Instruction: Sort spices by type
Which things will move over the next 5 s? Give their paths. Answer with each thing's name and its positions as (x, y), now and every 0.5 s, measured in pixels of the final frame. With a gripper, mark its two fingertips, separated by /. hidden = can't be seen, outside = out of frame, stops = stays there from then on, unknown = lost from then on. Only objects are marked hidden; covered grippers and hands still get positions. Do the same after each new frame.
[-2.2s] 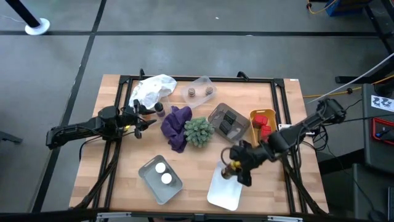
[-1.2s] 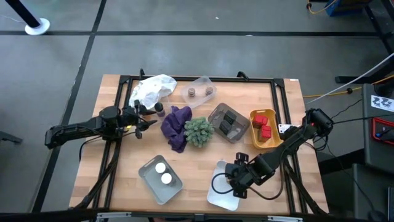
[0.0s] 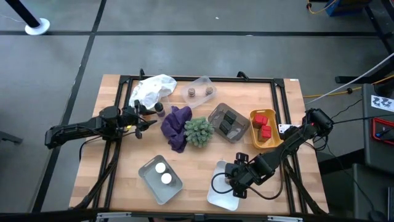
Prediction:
robot's right gripper: (231, 183)/(232, 172) (231, 183)/(233, 172) (231, 183)/(233, 172) (231, 183)/(232, 171) (230, 185)/(232, 170) (230, 184)/(232, 169) (230, 184)/(231, 168) (227, 173)/(225, 156) (235, 145)/(231, 126) (245, 132)/(243, 114) (254, 126)/(255, 109)

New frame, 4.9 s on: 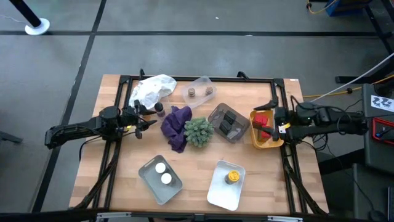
robot's right gripper: (252, 127)/(253, 110) (256, 128)/(256, 113) (253, 123)/(254, 116) (250, 121)/(250, 121) (247, 122)/(247, 122) (246, 131)/(246, 131) (244, 132)/(244, 132) (243, 132)/(243, 131) (245, 127)/(245, 126) stops

